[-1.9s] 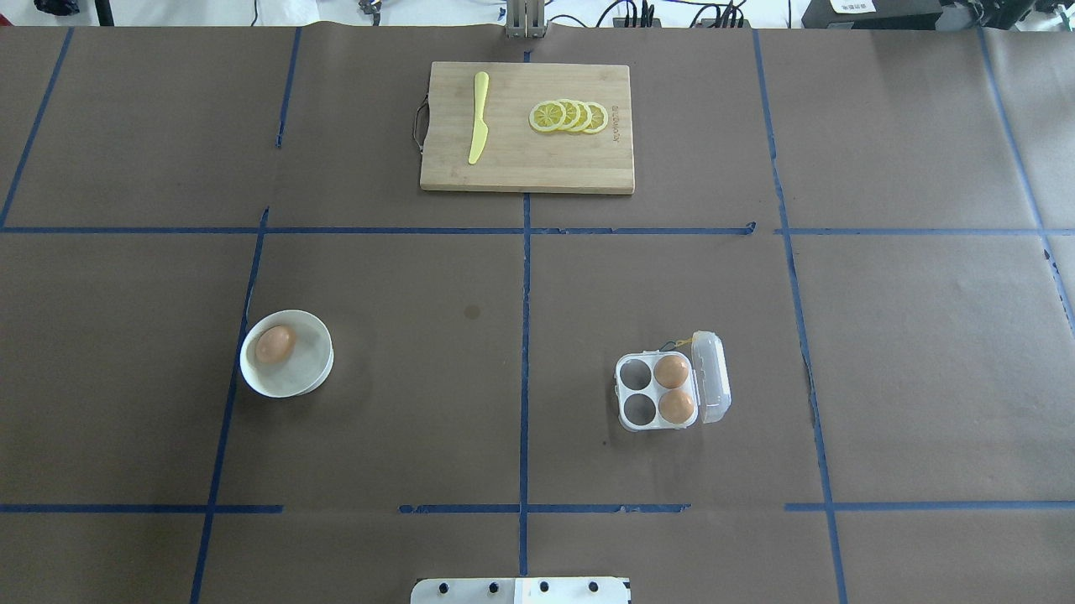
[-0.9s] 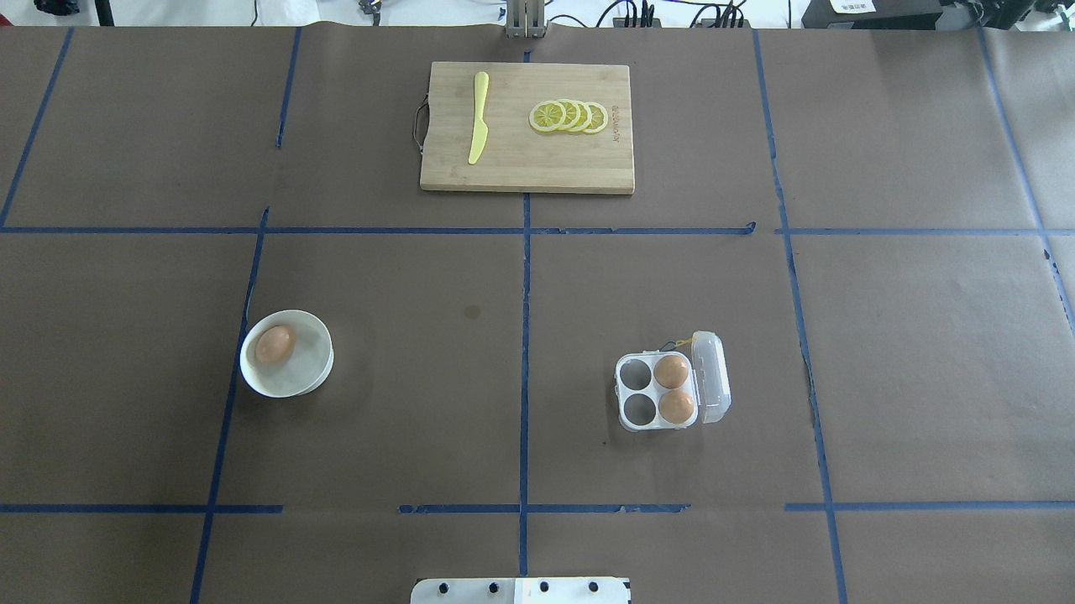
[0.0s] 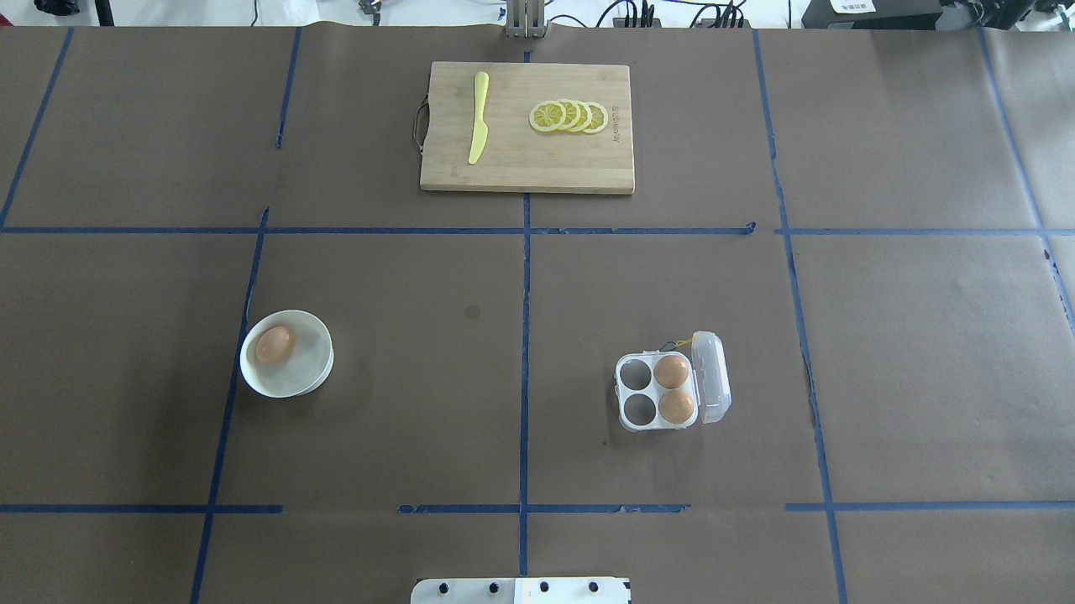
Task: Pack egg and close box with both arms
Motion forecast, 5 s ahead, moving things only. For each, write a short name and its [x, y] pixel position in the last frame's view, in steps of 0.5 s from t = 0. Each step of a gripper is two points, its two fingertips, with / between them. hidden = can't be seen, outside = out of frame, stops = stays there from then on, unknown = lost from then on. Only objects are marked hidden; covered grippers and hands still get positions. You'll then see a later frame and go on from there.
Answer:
robot's left gripper: outside outside [36, 190]/[85, 215] [188, 273]/[234, 281] [253, 317]/[299, 327] [271, 337]/[314, 351] [266, 337]/[307, 353] [263, 339]/[305, 355] [264, 342]/[306, 358] [270, 343]/[312, 359] [273, 342]/[315, 358]

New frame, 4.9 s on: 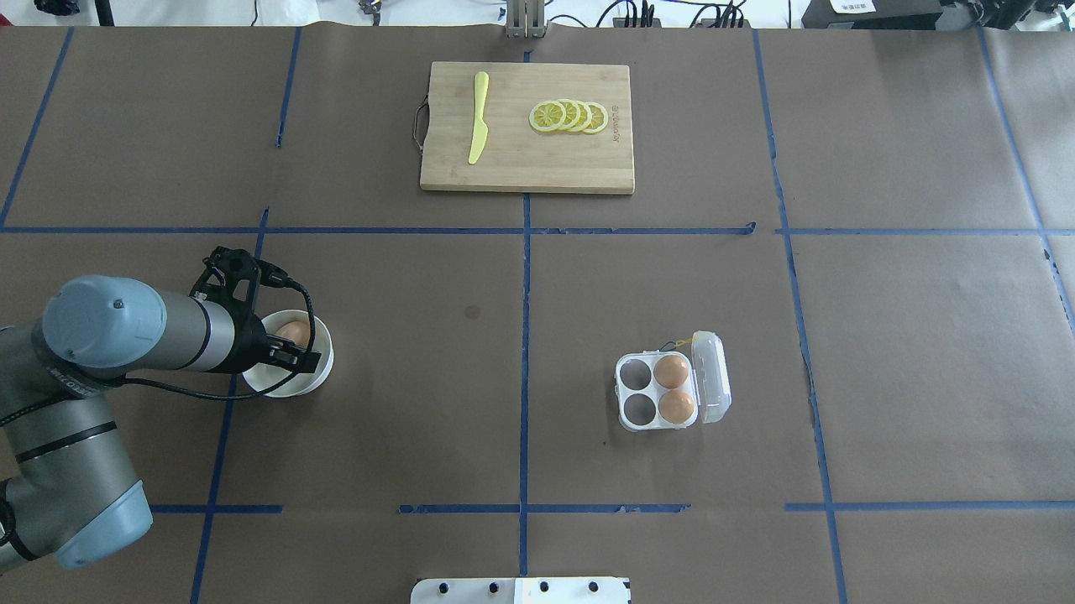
brown egg: [292, 337] [295, 337] [298, 337] [300, 337] [301, 333] [302, 311] [373, 272] [462, 275] [548, 316] [606, 352] [644, 379]
robot's left gripper: [272, 342]/[315, 358] [278, 341]/[320, 356] [286, 338]/[327, 354] [294, 339]/[325, 351] [289, 331]/[316, 343] [287, 307]/[314, 323] [386, 252]/[410, 272] [464, 251]/[485, 277] [561, 314]/[580, 343] [624, 348]/[644, 376] [642, 368]/[662, 397]

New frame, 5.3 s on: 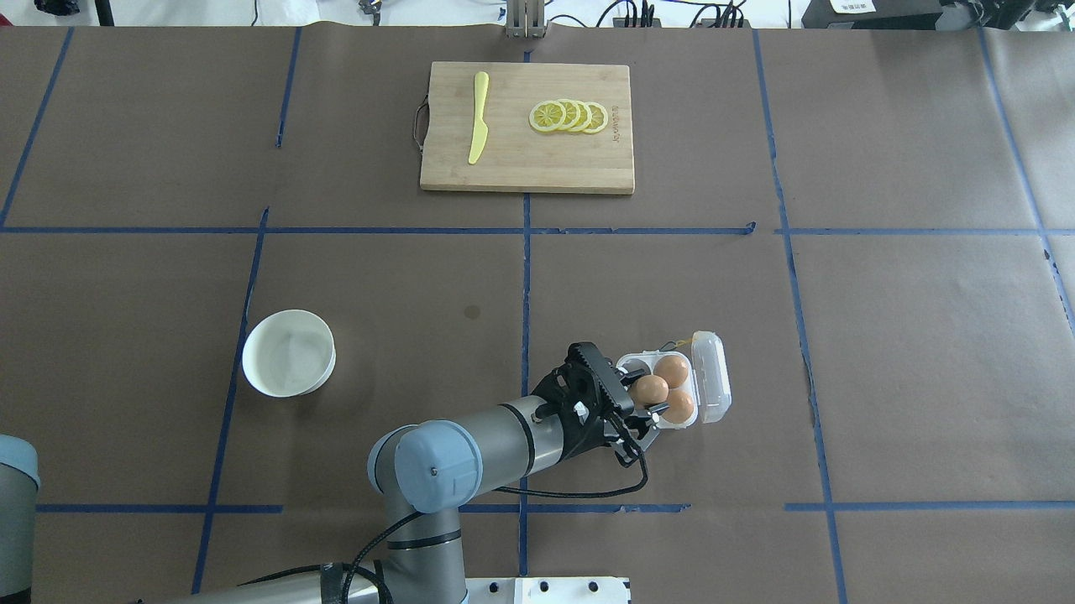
robot's left gripper: [645, 377]/[664, 406] [647, 380]/[667, 409] [645, 377]/[670, 412] [635, 356]/[676, 414] [569, 312]/[619, 361] [396, 218]/[454, 256] [171, 166]/[234, 195] outside outside outside outside
robot's right gripper: outside outside outside outside outside outside outside outside outside [997, 274]/[1013, 275] [847, 326]/[847, 326]

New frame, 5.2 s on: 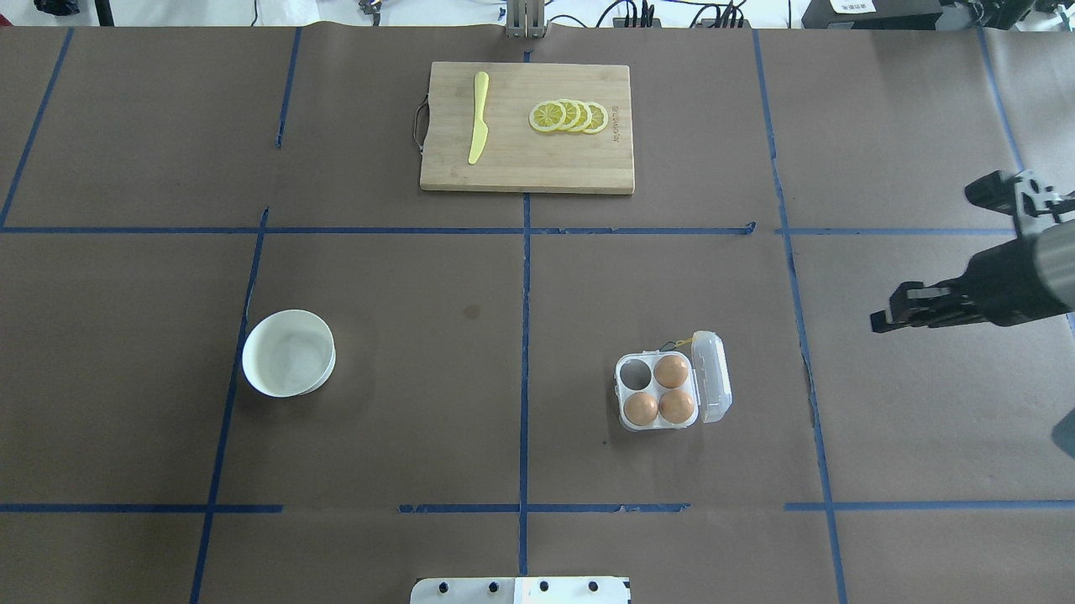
robot's right gripper: [789, 332]/[789, 332] [657, 351]/[657, 351] [667, 338]/[667, 338] [752, 294]/[765, 294] [908, 237]/[973, 225] outside outside outside stops

